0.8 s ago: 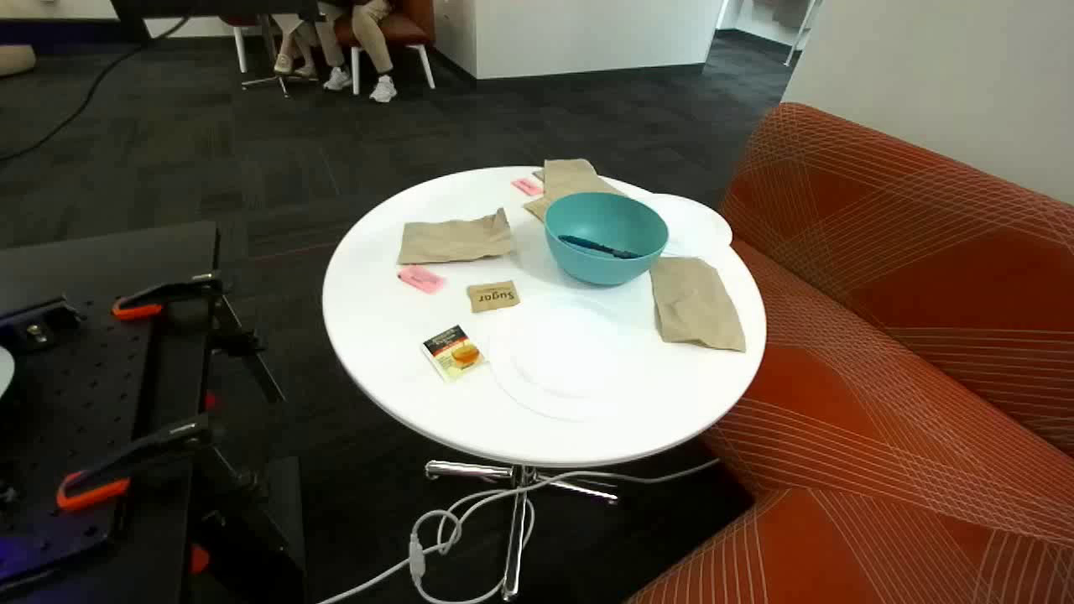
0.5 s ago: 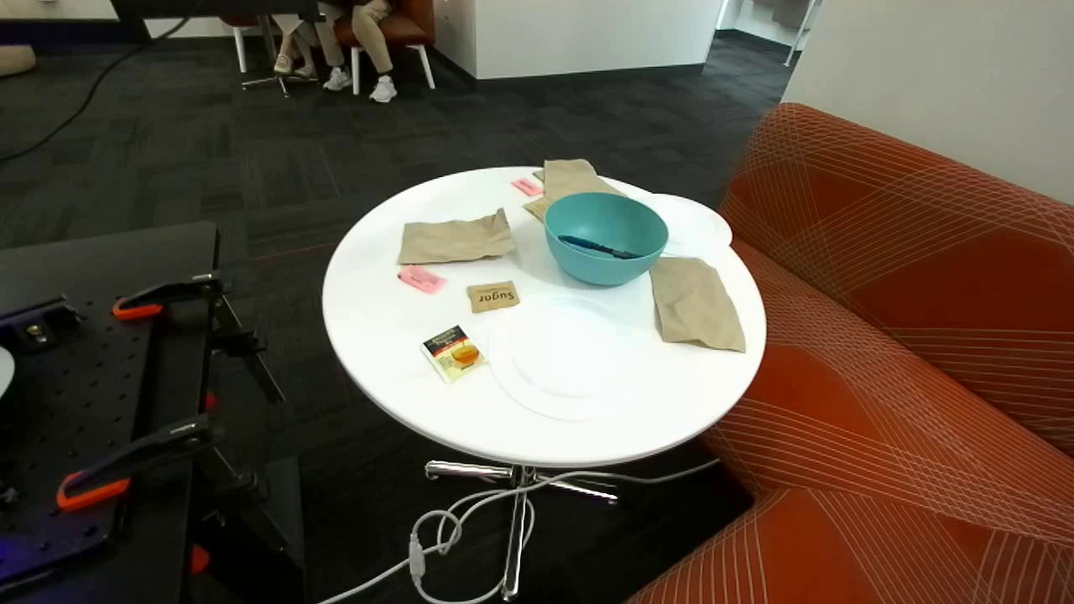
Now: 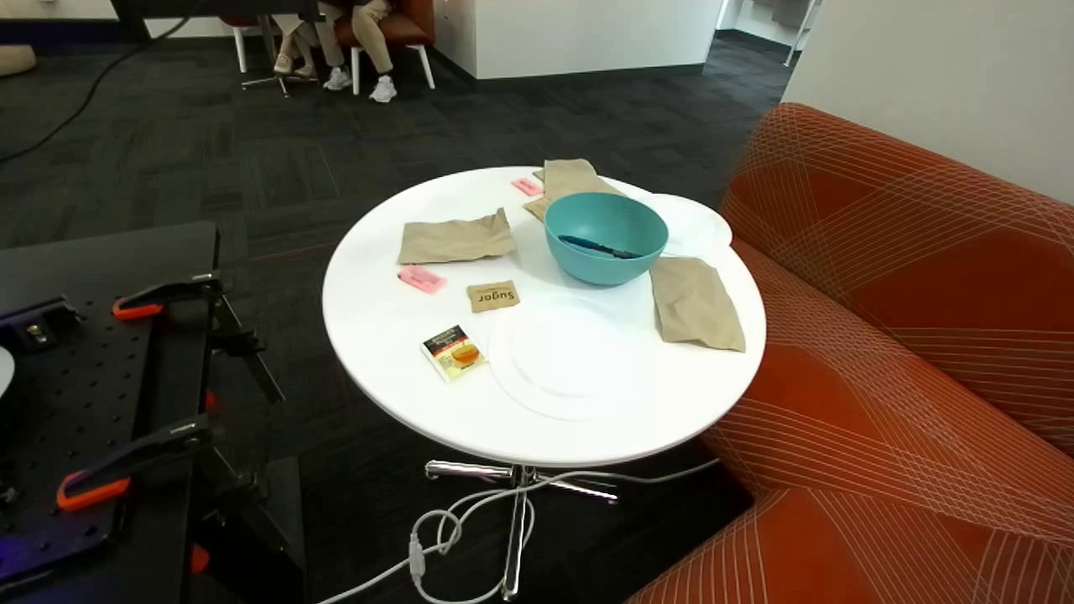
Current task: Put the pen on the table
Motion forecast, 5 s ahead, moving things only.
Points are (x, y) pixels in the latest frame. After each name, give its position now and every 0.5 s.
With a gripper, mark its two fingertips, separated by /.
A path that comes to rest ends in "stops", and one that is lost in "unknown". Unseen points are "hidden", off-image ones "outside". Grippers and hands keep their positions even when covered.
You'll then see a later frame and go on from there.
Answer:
gripper: outside outside outside (548, 98)/(560, 70) (558, 135)/(570, 105) (559, 136)/(570, 107) (575, 163)/(585, 132) (583, 212)/(592, 181) (584, 245)/(595, 214) (587, 260)/(598, 230) (593, 265)/(598, 252)

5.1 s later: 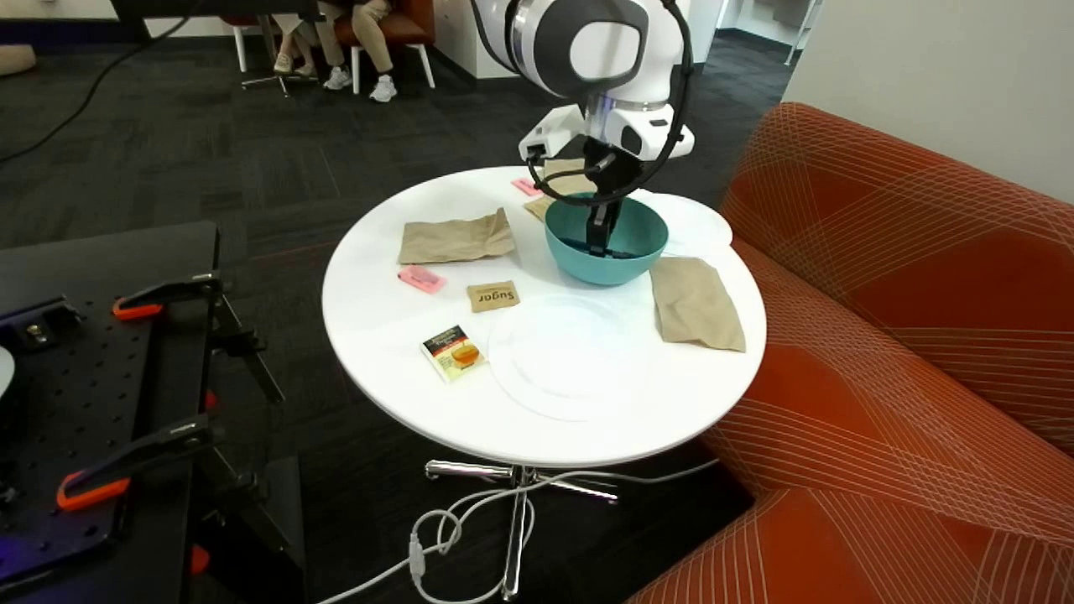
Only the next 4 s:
blue pen: (601, 250) (612, 241) (589, 177) (564, 110) (519, 87) (481, 134) (473, 179) (475, 186) (477, 193)
gripper: (595, 263)/(597, 256) (602, 254)/(604, 250) (613, 189)/(615, 185) (580, 106)/(581, 102) (514, 97)/(513, 94) (481, 148)/(480, 145) (471, 189)/(470, 186) (474, 192)/(471, 178) (477, 190)/(471, 168)

